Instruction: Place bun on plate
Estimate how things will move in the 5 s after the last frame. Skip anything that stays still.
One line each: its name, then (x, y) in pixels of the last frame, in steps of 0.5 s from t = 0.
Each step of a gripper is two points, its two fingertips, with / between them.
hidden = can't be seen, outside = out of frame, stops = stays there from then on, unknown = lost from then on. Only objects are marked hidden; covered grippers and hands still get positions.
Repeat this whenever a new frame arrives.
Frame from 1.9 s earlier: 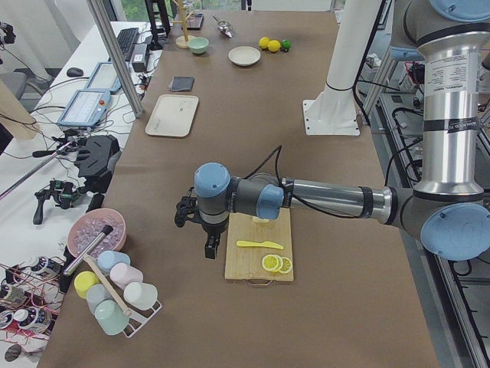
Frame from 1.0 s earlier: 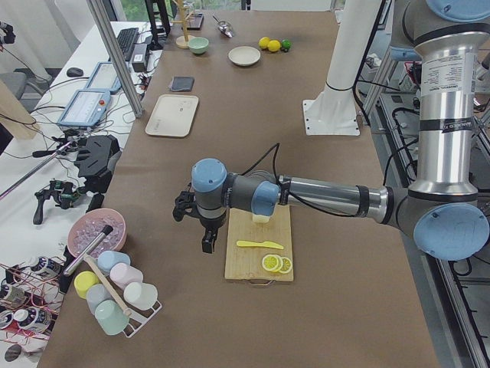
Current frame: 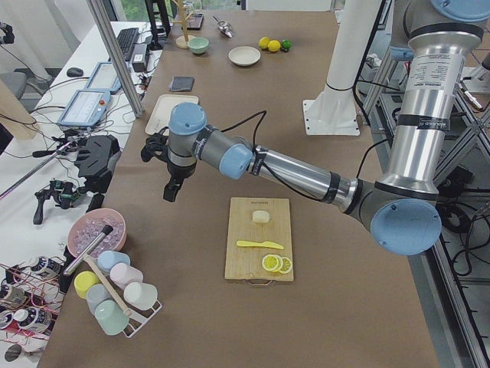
round cream plate: (244, 56) (244, 56) (244, 56) (244, 56) (244, 56) (244, 55) (245, 55) (247, 58) (240, 75) (231, 93) (237, 102)
robot's left gripper: (172, 200)/(185, 178) (175, 186)/(189, 166) (178, 185)/(192, 165) (182, 187)/(196, 167) (182, 188)/(197, 168) (184, 190)/(198, 170) (186, 191)/(200, 171) (186, 192)/(200, 171) (186, 192)/(200, 171) (189, 190)/(202, 169) (190, 188)/(203, 167)
robot's right gripper: (239, 7)/(237, 1) (236, 16)/(237, 11) (237, 35)/(237, 30) (239, 44)/(240, 40) (245, 49)/(245, 46) (249, 51)/(249, 49) (249, 52)/(249, 51) (248, 52)/(248, 51) (241, 59)/(241, 59) (237, 85)/(237, 85) (249, 101)/(250, 101)

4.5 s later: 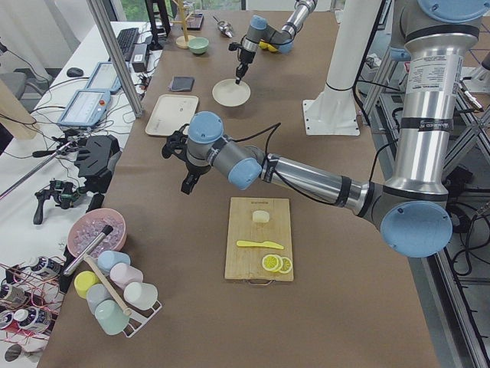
round cream plate: (231, 93) (237, 102) (242, 111) (246, 117) stops
pale bun: (261, 216) (261, 216) (261, 216) (261, 216) (261, 216) (261, 216) (261, 216) (256, 199) (248, 175) (241, 151) (242, 134)
robot's left gripper: (189, 190)/(202, 169) (190, 188)/(203, 167) (194, 190)/(205, 169) (216, 209)/(224, 188) (241, 223)/(246, 202) (250, 222)/(254, 202) (256, 227)/(259, 211) (258, 221)/(259, 216) (256, 193)/(257, 190) (240, 154)/(240, 151) (240, 130)/(240, 127)
robot's right gripper: (237, 85)/(237, 85) (249, 101)/(250, 101) (245, 101)/(248, 98) (231, 75)/(236, 69) (223, 43)/(226, 38) (227, 27)/(228, 23) (228, 27)/(229, 22) (228, 27)/(229, 22) (228, 26)/(230, 22) (232, 26)/(233, 21) (237, 23)/(237, 16)

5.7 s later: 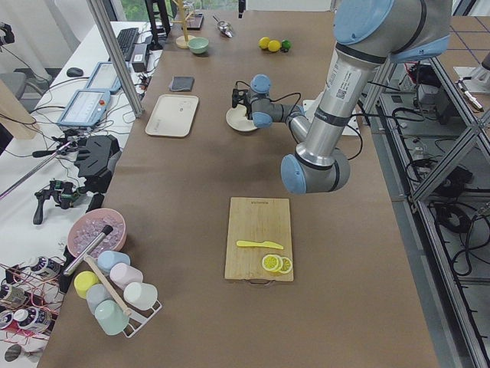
robot's left gripper: (247, 116)/(247, 113) (247, 120)/(248, 107) (244, 116)/(245, 100) (227, 123)/(231, 107) (195, 151)/(206, 136) (197, 209)/(208, 189) (206, 247)/(215, 221) (215, 277)/(222, 249) (217, 280)/(222, 251) stops
robot's right gripper: (240, 19)/(240, 12) (242, 20)/(241, 13) (245, 21)/(244, 14) (248, 16)/(246, 9) (253, 5)/outside outside (257, 0)/outside stops

